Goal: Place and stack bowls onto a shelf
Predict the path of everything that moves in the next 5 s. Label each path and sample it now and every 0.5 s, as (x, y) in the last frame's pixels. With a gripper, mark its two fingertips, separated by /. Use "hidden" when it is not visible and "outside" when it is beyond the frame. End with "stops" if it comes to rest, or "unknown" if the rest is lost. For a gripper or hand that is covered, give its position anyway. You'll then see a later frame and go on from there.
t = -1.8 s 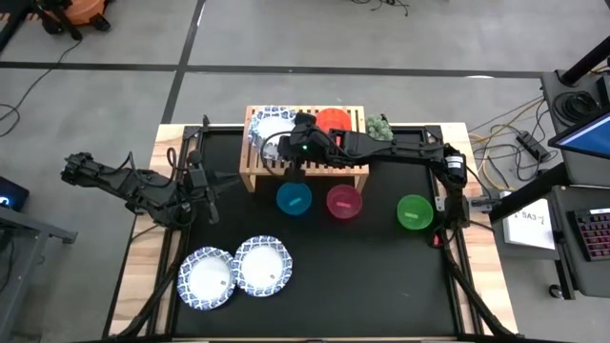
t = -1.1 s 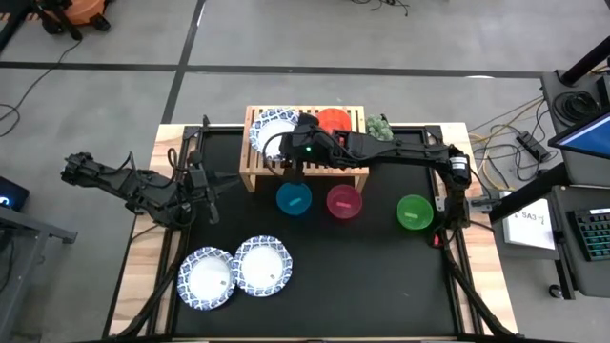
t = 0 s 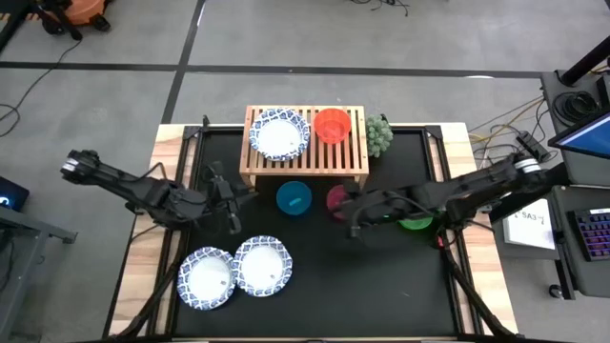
blue plastic bowl: (294, 198) (294, 198) (294, 198) (294, 198) (294, 198) (293, 199) (296, 201) (319, 196) (335, 151) (332, 111) (330, 111)
left gripper: (254, 188)/(258, 194) (268, 195)/(273, 205) (282, 202)/(288, 215) (293, 206)/(299, 223) (291, 201)/(295, 218) (290, 204)/(292, 215) (294, 210)/(295, 215) (315, 206)/(317, 211) (329, 161)/(331, 166) (325, 121)/(327, 126) (324, 121)/(326, 126)
right gripper: (333, 204)/(334, 215) (343, 203)/(344, 212) (354, 202)/(355, 209) (363, 202)/(364, 207) (367, 207)/(368, 211) stops

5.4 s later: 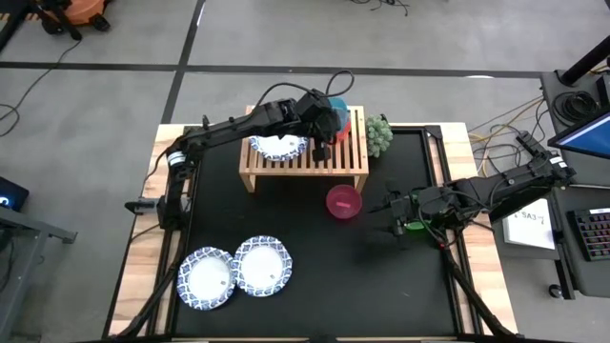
blue patterned paper bowl: (262, 266) (262, 266) (262, 266) (262, 266) (262, 266) (263, 266) (264, 268) (266, 272) (267, 273) (269, 272) (274, 271)
left gripper: (324, 125)/(326, 130) (325, 123)/(328, 137) (325, 131)/(327, 148) (317, 218)/(315, 235) (271, 232)/(262, 248) (255, 236)/(243, 250) (257, 240)/(246, 254) (258, 243)/(249, 257) (258, 247)/(252, 257) (259, 250)/(256, 255) (265, 250)/(262, 255)

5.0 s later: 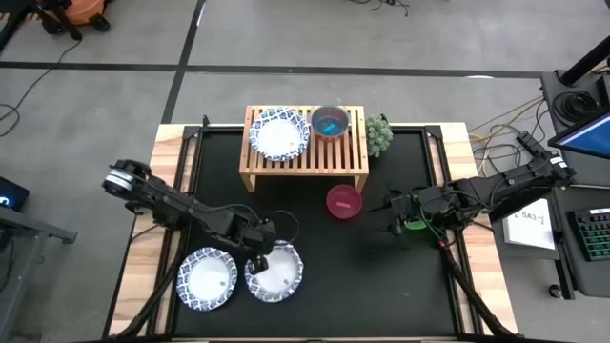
blue patterned paper bowl: (274, 271) (284, 229) (283, 164) (272, 121) (277, 132) stops
left gripper: (264, 250)/(261, 254) (270, 208)/(268, 213) (268, 144)/(265, 149) (260, 101)/(257, 106) (266, 110)/(261, 116) (275, 121)/(264, 133) (295, 203)/(289, 221) (292, 230)/(287, 249) (273, 223)/(272, 238) (267, 207)/(269, 218) (266, 203)/(268, 212)
right gripper: (368, 208)/(369, 212) (368, 208)/(369, 212) (368, 208)/(369, 212) (368, 208)/(369, 212) (368, 208)/(369, 212) (368, 208)/(369, 214) (366, 207)/(370, 223) (356, 208)/(361, 225) (345, 206)/(351, 222) (343, 204)/(347, 220) (344, 209)/(346, 216)

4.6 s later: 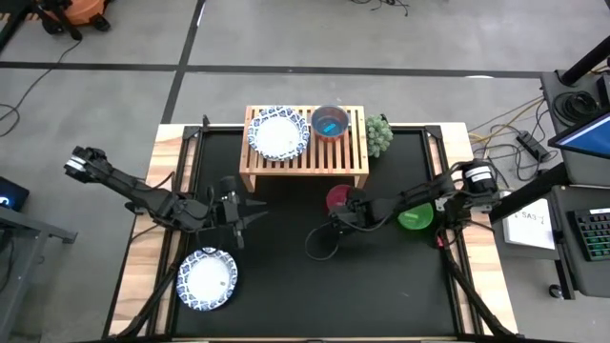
pink plastic bowl: (344, 201) (345, 201) (320, 186) (319, 140) (328, 112) (329, 114) (329, 118) stops
left gripper: (266, 203)/(268, 212) (266, 203)/(268, 212) (266, 203)/(268, 212) (266, 203)/(268, 212) (266, 203)/(268, 212) (266, 202)/(268, 212) (266, 202)/(268, 212) (268, 207)/(270, 216) (266, 228)/(264, 240) (251, 258)/(242, 272) (235, 275)/(223, 288)
right gripper: (342, 204)/(346, 219) (344, 211)/(346, 215) (324, 199)/(326, 203) (323, 153)/(324, 158) (329, 124)/(330, 129) (329, 124)/(330, 130) (328, 126)/(329, 136) (328, 160)/(330, 175) (337, 194)/(339, 206) (343, 202)/(346, 212) (342, 202)/(346, 212)

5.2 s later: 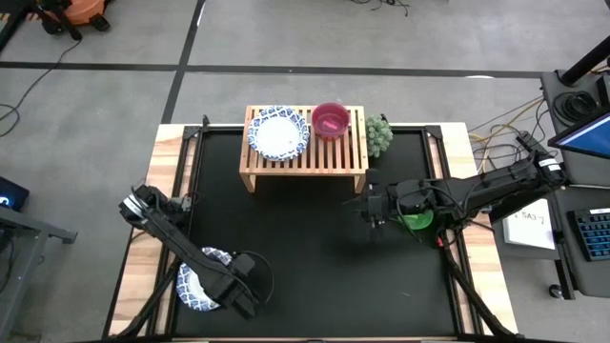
blue patterned paper bowl: (207, 278) (211, 275) (211, 275) (212, 272) (243, 273) (276, 248) (288, 191) (284, 155) (278, 127) stops
left gripper: (232, 278)/(219, 291) (231, 280)/(221, 290) (229, 282)/(223, 290) (228, 283)/(224, 288) (247, 287)/(244, 292) (268, 267)/(267, 272) (280, 215)/(282, 220) (282, 178)/(284, 183) (281, 148)/(283, 153) (281, 144)/(284, 155) (281, 169)/(285, 184)

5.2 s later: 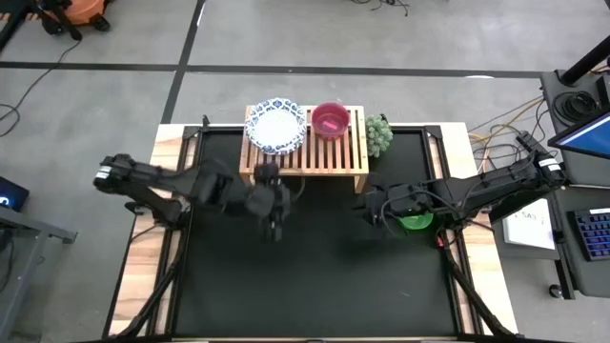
green plastic bowl: (415, 212) (415, 212) (415, 212) (415, 212) (383, 216) (345, 221) (323, 207) (328, 166) (333, 125) (333, 113) (331, 117)
left gripper: (282, 187)/(286, 202) (289, 223)/(288, 236) (293, 220)/(292, 233) stops
right gripper: (351, 206)/(355, 218) (383, 202)/(389, 218) (396, 204)/(401, 220) (401, 211)/(404, 219) (380, 221)/(383, 227) (353, 232)/(355, 238) (337, 222)/(339, 227) (337, 181)/(339, 185) (338, 139)/(339, 143) (337, 124)/(338, 130) (336, 126)/(337, 132)

